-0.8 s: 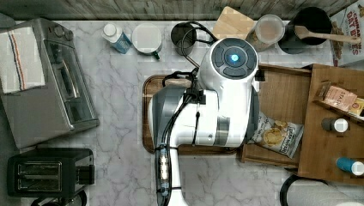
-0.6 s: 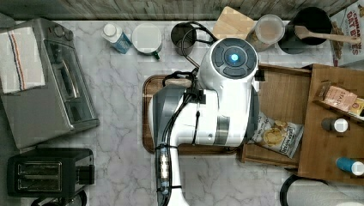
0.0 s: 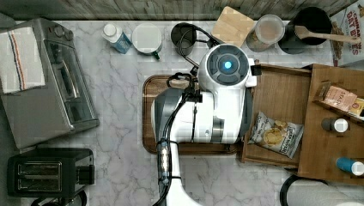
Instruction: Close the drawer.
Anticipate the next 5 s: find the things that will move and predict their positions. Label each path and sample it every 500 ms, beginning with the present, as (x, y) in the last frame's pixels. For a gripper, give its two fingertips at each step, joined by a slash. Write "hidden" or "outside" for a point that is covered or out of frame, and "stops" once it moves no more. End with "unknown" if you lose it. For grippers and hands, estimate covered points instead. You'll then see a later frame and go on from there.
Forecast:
wooden drawer with black handle: (276, 114) (276, 114) (276, 114) (276, 114) (276, 114) (279, 115) (293, 116) (310, 119) (326, 121) stops
gripper: (212, 87)/(207, 84) (215, 94)/(210, 92) (217, 97)/(212, 96) (215, 95)/(211, 95) (217, 103)/(213, 102) (227, 104)/(222, 104) (245, 107)/(241, 107) (271, 109)/(266, 109) (284, 111)/(280, 111) stops

